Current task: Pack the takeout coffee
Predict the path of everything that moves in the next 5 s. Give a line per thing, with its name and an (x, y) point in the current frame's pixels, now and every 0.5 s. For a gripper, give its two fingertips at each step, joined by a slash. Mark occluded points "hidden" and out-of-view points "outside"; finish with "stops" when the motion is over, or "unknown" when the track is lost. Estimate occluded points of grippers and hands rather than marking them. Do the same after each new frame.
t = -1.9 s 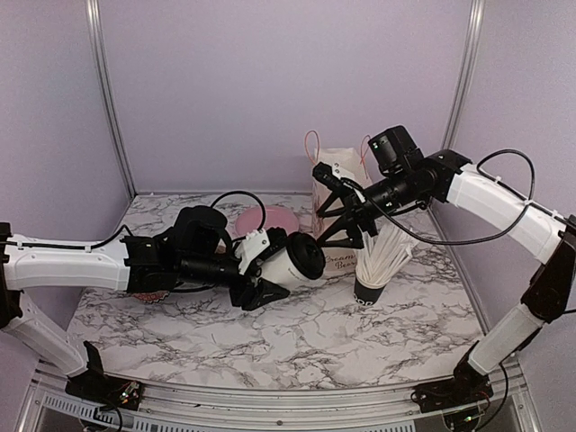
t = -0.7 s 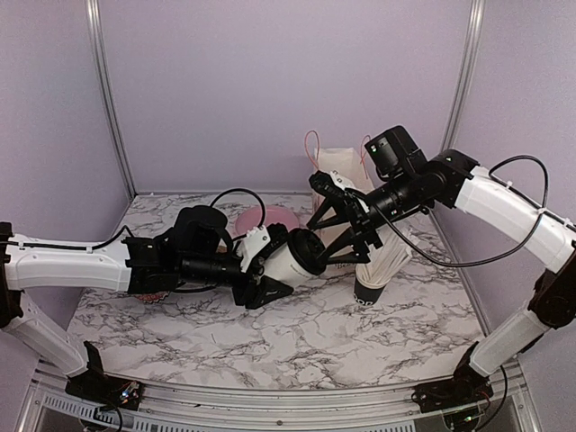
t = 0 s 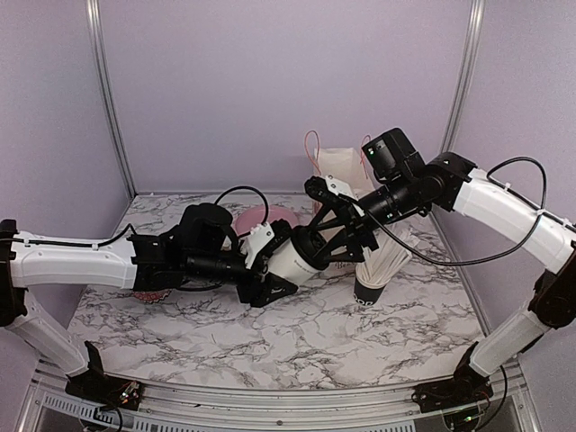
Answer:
white coffee cup with black lid: (293, 258) (318, 218) (402, 148) (432, 227) (423, 269) stops
paper bag with orange handles: (343, 211) (343, 211) (343, 211) (343, 211) (343, 211) (343, 211) (343, 211) (342, 209) (340, 206) (334, 200) (333, 200)
robot's left gripper: (285, 267)/(296, 290) (267, 257)/(286, 292) (268, 261)/(286, 295) (263, 257)/(284, 289) (259, 257)/(282, 288) (265, 187)/(301, 204) (245, 198)/(281, 209) (206, 208)/(242, 215) (186, 231)/(208, 236) (192, 249)/(205, 254) (216, 256)/(225, 259)
robot's right gripper: (315, 259)/(310, 231) (335, 206)/(335, 183) (414, 144)/(433, 125) (433, 223)/(450, 209) (421, 261)/(436, 249) (416, 237)/(437, 223) (365, 162)/(384, 149) (358, 173)/(366, 169) (355, 167)/(355, 167) stops

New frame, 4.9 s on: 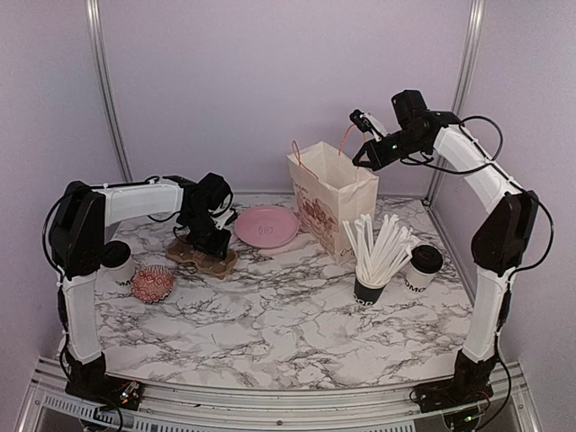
paper bag with orange handles: (333, 200) (333, 200) (332, 200) (333, 200) (334, 200) (335, 201) (335, 201) (330, 204) (301, 212) (265, 248) (260, 261)
brown cardboard cup carrier: (202, 256) (202, 256) (204, 270) (205, 275) (205, 275) (205, 275) (203, 274) (205, 210) (192, 148) (209, 143) (228, 170)
robot's left gripper: (214, 255)/(224, 258) (219, 254)/(228, 256) (204, 292)/(211, 295) (198, 256)/(215, 261) (197, 263)/(214, 266) (197, 271)/(211, 274) (198, 273)/(209, 275) (199, 210)/(210, 211) (182, 149)/(193, 149) (195, 129)/(204, 131) (218, 172)/(225, 178)
robot's right gripper: (354, 164)/(354, 164) (354, 164)/(354, 164) (353, 164)/(353, 164) (352, 168)/(352, 168) (352, 168)/(352, 168) (352, 168)/(352, 168) (352, 167)/(352, 167) (349, 164)/(349, 164) (311, 176)/(311, 176) (288, 193)/(288, 193) (273, 221)/(273, 220)

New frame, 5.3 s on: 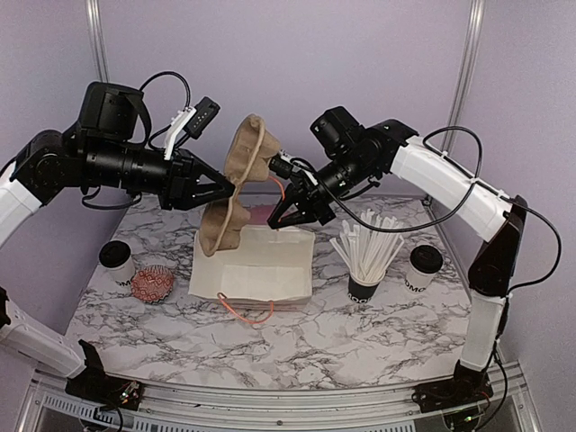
paper bag with orange handles: (253, 267) (259, 288) (262, 297) (262, 299) (262, 302) (265, 306) (267, 311) (261, 317) (259, 317) (228, 269) (229, 275)
brown cardboard cup carrier: (238, 185) (253, 222) (260, 240) (264, 258) (266, 280) (262, 291) (258, 302) hidden hidden (233, 273) hidden
robot's left gripper: (227, 184)/(234, 190) (242, 213)/(248, 221) (246, 234)/(251, 243) (254, 255)/(259, 265) (253, 273)/(259, 286) (254, 265)/(260, 280) (250, 297)/(256, 312) (248, 324)/(253, 337) (254, 291)/(268, 322) (244, 207)/(262, 237) (246, 226)/(264, 249)
robot's right gripper: (271, 226)/(271, 226) (271, 230)/(270, 228) (276, 232)/(272, 224) (307, 212)/(299, 199) (328, 204)/(319, 190) (329, 204)/(320, 189) (331, 212)/(322, 197) (332, 220)/(322, 204) stops

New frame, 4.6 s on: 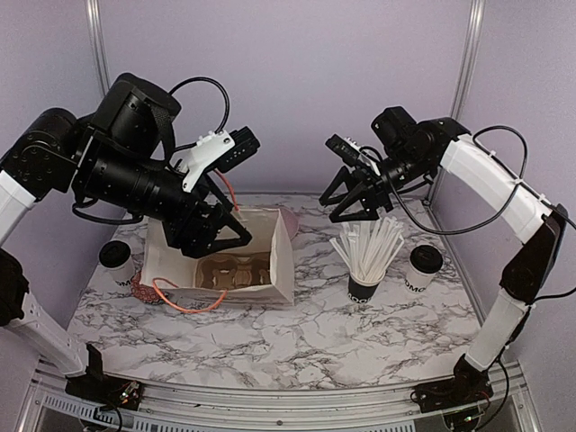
paper bag with orange handles: (220, 257) (231, 280) (239, 295) (239, 295) (239, 295) (242, 296) (264, 305) (276, 332) (267, 311) (258, 290) (256, 282)
brown cardboard cup carrier: (233, 273) hidden hidden hidden hidden hidden (250, 308) (257, 321) (254, 311) (251, 302) (250, 299)
robot's left gripper: (231, 210)/(250, 240) (245, 228)/(262, 247) (243, 255)/(255, 262) (235, 223)/(246, 233) (180, 227)/(205, 241) (210, 246)/(213, 248) (249, 273)/(249, 274) (263, 301)/(263, 302) (232, 245)/(232, 245) (240, 243)/(240, 244) (242, 247)/(242, 247)
robot's right gripper: (332, 219)/(322, 203) (328, 220)/(318, 204) (315, 234)/(304, 219) (315, 234)/(304, 219) (317, 233)/(308, 217) (319, 229)/(311, 214) (324, 224)/(318, 210) (327, 222)/(323, 208) (419, 175)/(431, 160) (435, 253)/(440, 234) (427, 262)/(428, 241)

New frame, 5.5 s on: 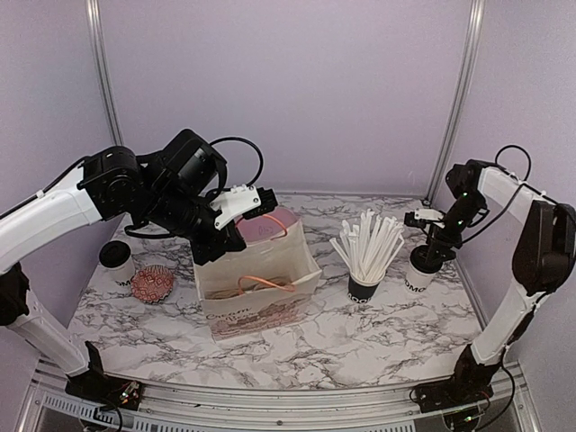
white coffee cup with black lid: (423, 269) (423, 269) (435, 248) (387, 181) (327, 224) (314, 246) (303, 236) (285, 266) (286, 274) hidden hidden
paper bag with orange handles: (256, 281) (256, 280) (256, 280) (259, 281) (262, 284) (262, 284) (262, 286) (264, 292) (261, 292) (261, 294) (281, 322)
brown cardboard cup carrier: (250, 300) hidden hidden hidden (256, 306) (256, 306) (257, 307) (258, 310) (258, 309) (258, 309) (271, 317)
robot's left gripper: (242, 247)/(242, 247) (242, 248)/(243, 248) (244, 249)/(244, 250) (256, 250)/(256, 250) (261, 245)/(261, 245) (258, 241)/(258, 241) (260, 244)/(260, 245) (259, 238)/(262, 243) (231, 211)/(245, 231) (200, 191)/(225, 210) (220, 227)/(242, 242)
robot's right gripper: (428, 265)/(428, 245) (426, 266)/(427, 249) (436, 253)/(441, 233) (426, 169)/(430, 138) (368, 235)/(349, 194) (358, 255)/(335, 211) (330, 242)/(319, 203) (300, 273)/(290, 236) (303, 285)/(290, 249) (298, 290)/(281, 254) (332, 335)/(312, 303)

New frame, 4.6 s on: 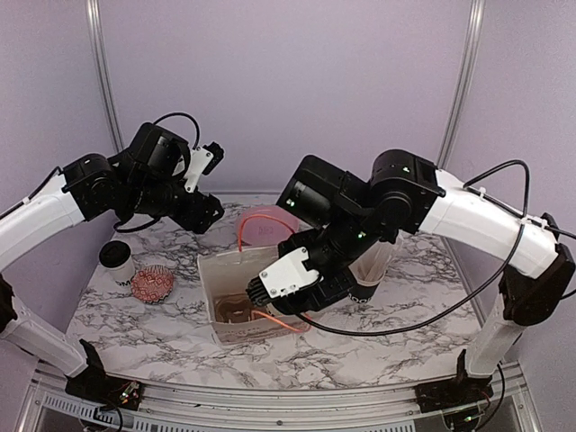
white coffee cup with black lid: hidden hidden (311, 308) (306, 308) (298, 305) (294, 304) (292, 302) (292, 304) (291, 308) (285, 316) (284, 320)
paper bag with orange handles: (261, 294) (288, 333) (286, 323) (288, 330) (288, 327) (290, 325) (291, 323) (289, 319) (282, 305) (272, 310) (273, 314)
brown cardboard cup carrier: (257, 309) (276, 319) (272, 316) (277, 318) (276, 317) (276, 315) (276, 314) (277, 315) (276, 316) (274, 324) (275, 331)
robot's left gripper: (197, 197)/(223, 214) (228, 237)/(249, 251) (248, 264)/(266, 276) (256, 272)/(273, 283) (259, 275)/(275, 286) (260, 277)/(275, 288) (260, 278)/(275, 288) (257, 275)/(273, 285) (235, 257)/(252, 267) (216, 250)/(234, 259) (211, 244)/(229, 254)
robot's right gripper: (304, 306)/(285, 271) (332, 334)/(312, 302) (333, 332)/(314, 301) (325, 330)/(310, 298) (316, 323)/(303, 290) (314, 324)/(301, 291) (314, 321)/(302, 290) (309, 324)/(296, 293) (301, 315)/(290, 284) (294, 321)/(281, 293) (298, 322)/(285, 298)

